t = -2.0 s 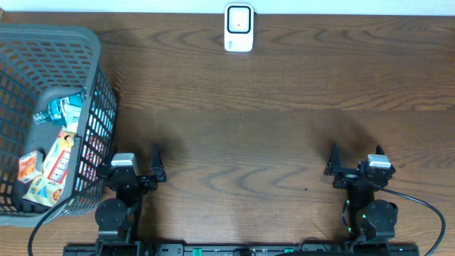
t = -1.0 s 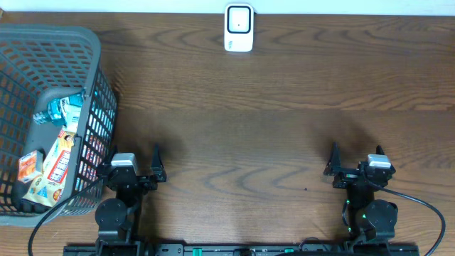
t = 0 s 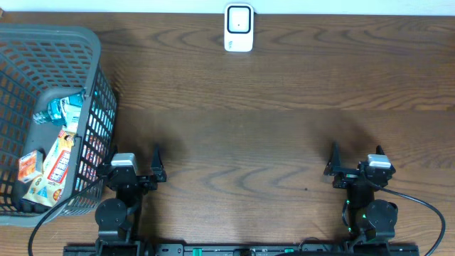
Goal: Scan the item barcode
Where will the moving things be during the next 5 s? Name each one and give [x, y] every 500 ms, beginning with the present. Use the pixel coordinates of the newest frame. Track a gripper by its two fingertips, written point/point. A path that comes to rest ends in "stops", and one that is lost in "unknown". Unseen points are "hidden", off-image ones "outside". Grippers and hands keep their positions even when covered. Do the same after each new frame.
yellow snack bag: [55, 169] [55, 169] [55, 169] [55, 169] [55, 169] [55, 169] hidden [55, 169] [55, 169] [55, 169] [53, 160]
robot's left gripper: [118, 146]/[156, 145] [118, 146]/[156, 145] [122, 145]/[159, 146] [126, 141]/[165, 148] [119, 138]/[161, 144] [108, 124]/[152, 124] [79, 109]/[123, 91] [18, 158]/[23, 112] [35, 184]/[27, 150] [68, 191]/[57, 162] [60, 175]/[59, 174]

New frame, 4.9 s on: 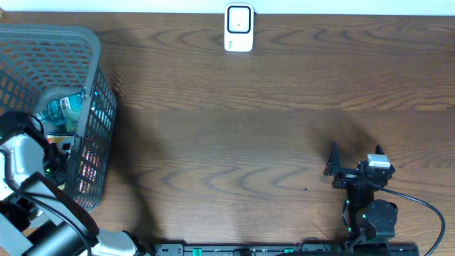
yellow snack bag: [55, 169] [42, 123] [41, 109] [96, 100] [175, 119] [224, 140] [225, 153] stops
robot's left gripper: [60, 176]/[59, 174] [37, 143]/[36, 141] [7, 135]/[6, 132] [77, 88]/[79, 87] [188, 105]/[190, 105] [211, 135]/[240, 140] [206, 130]/[237, 136] [178, 104]/[216, 112] [93, 90]/[143, 83] [32, 137]/[64, 100] [7, 167]/[24, 120]

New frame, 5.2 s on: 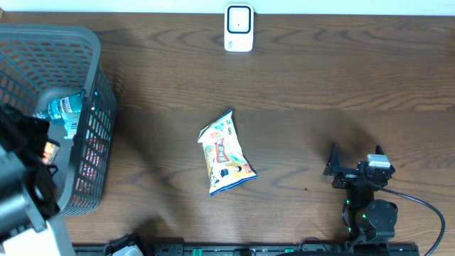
orange tissue pack: [41, 151] [41, 151] [41, 151] hidden hidden hidden hidden [256, 94] [257, 109] [259, 123] [261, 135]
robot's left gripper: [4, 169]/[19, 122] [13, 178]/[19, 138] [33, 176]/[47, 145] [47, 156]/[53, 146] [45, 152]/[46, 149] [29, 106]/[30, 103] [155, 92]/[158, 92] [259, 117]/[262, 117] [260, 142]/[263, 142] [246, 141]/[276, 151] [226, 99]/[264, 111]

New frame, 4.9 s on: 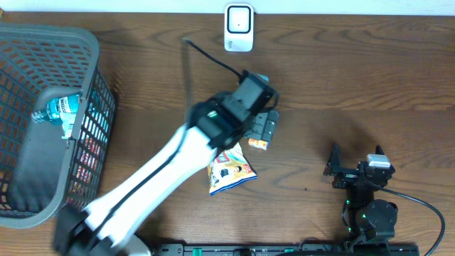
robot's left gripper: [234, 108]/[270, 119] [185, 83]/[233, 91] [39, 102]/[97, 77] outside outside [9, 133]/[33, 97] [39, 150]/[56, 117] [66, 167]/[68, 134] [93, 182]/[79, 157] [86, 172]/[83, 169] [47, 147]/[47, 146]

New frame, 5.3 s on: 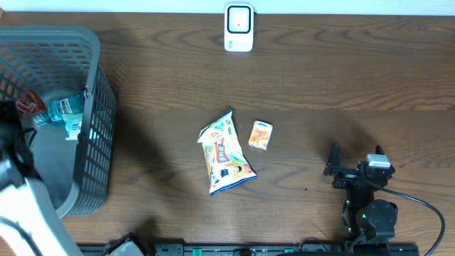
red candy bar: [26, 104] [99, 80] [202, 87] [242, 121] [244, 131] stops
robot's left gripper: outside [101, 64]/[102, 63] [211, 83]/[212, 83] [250, 120]/[251, 120] [238, 135]/[251, 134] [222, 123]/[254, 125] [101, 72]/[143, 56] [24, 118]/[35, 80] [71, 141]/[76, 108] [86, 142]/[92, 111] [88, 141]/[91, 128]

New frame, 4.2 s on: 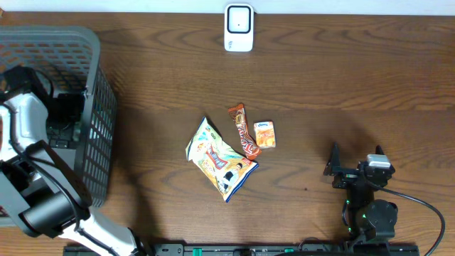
orange tissue pack: [264, 134] [264, 134] [264, 134] [264, 134] [264, 134] [264, 134] [264, 134] [264, 137] [257, 143] stops
light teal wipes packet: [75, 126] [74, 124] [73, 121] [127, 107] [194, 90] [238, 107] [269, 110] [280, 122] [279, 132] [278, 135] [278, 136]
robot's left gripper: [79, 140]/[84, 108] [87, 145]/[93, 119] [74, 138]/[77, 125] [25, 107]/[27, 89] [173, 78]/[187, 68] [234, 100]/[247, 96] [260, 100]/[274, 98] [276, 121]/[290, 122] [268, 130]/[281, 130] [269, 125]/[295, 126] [244, 102]/[283, 108]

